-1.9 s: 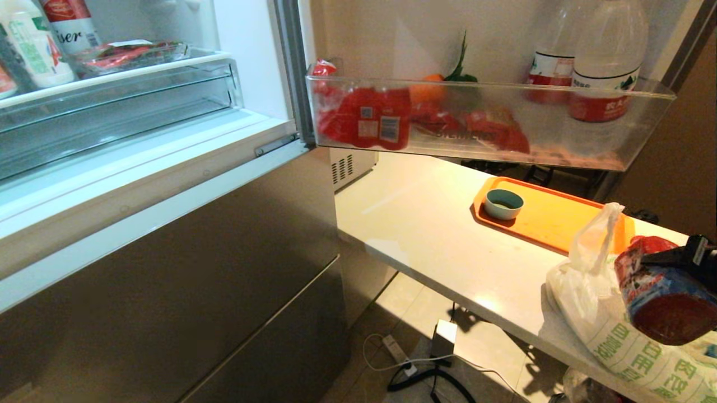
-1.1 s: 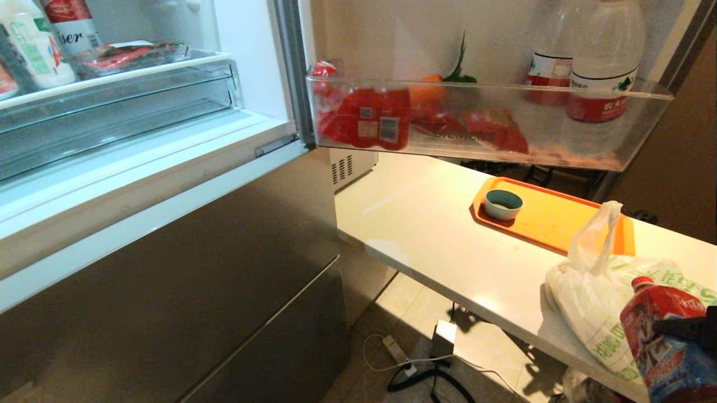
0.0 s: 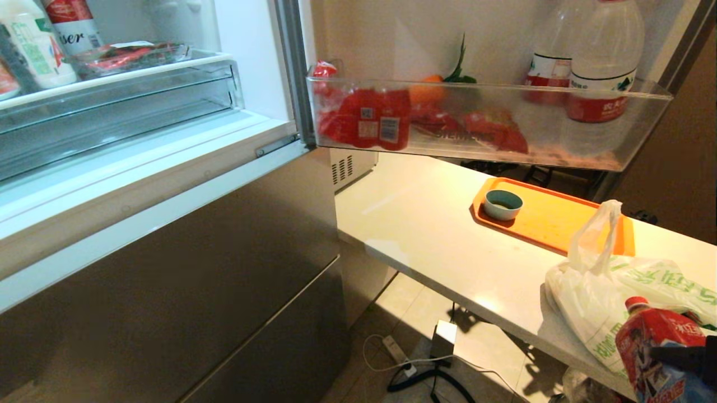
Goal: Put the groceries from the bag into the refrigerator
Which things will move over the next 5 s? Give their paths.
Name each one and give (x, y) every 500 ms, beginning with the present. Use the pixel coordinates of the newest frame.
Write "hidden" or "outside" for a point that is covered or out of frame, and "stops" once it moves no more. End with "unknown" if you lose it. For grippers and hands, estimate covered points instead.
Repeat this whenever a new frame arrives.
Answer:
red iced tea bottle: (668, 367) (667, 372) (665, 376) (666, 378) (671, 373) (680, 336) (675, 250) (661, 156) (653, 90) (651, 52) (644, 28)
robot's right gripper: (703, 367) (700, 369) (695, 378) (694, 378) (702, 382) outside outside (712, 141) (681, 72) (678, 43) (678, 9)

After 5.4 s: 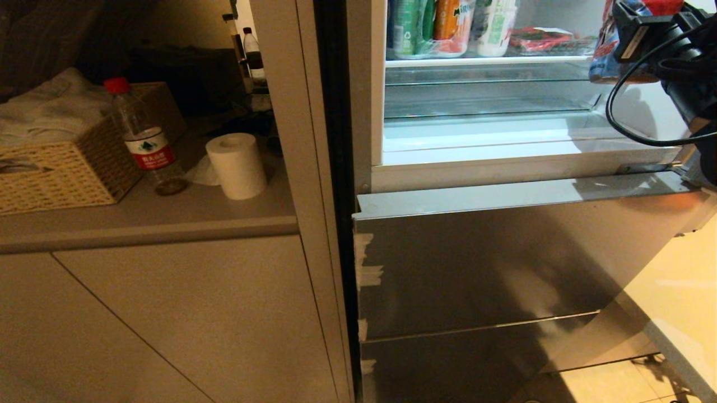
red iced tea bottle: (636, 17) (643, 13) (641, 11) (623, 17) (638, 13) (687, 10) hidden hidden hidden hidden hidden
robot's right gripper: (667, 1) outside outside (639, 9) (663, 0) outside outside stops

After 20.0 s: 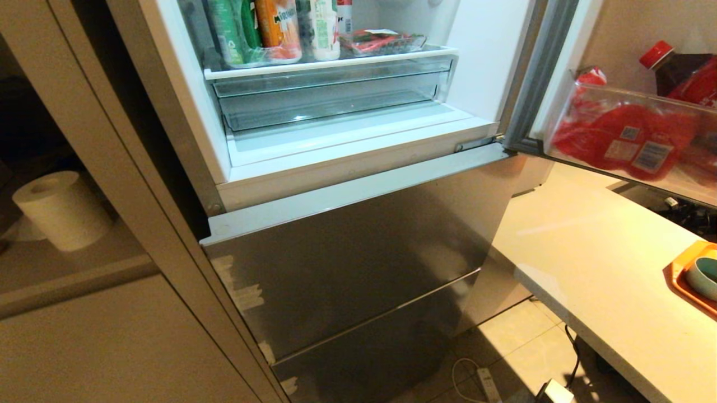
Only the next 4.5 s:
red iced tea bottle: (713, 103) (713, 103) (713, 103) (713, 103) (713, 103) (713, 103) (713, 103) (701, 100) (667, 92) (647, 81)

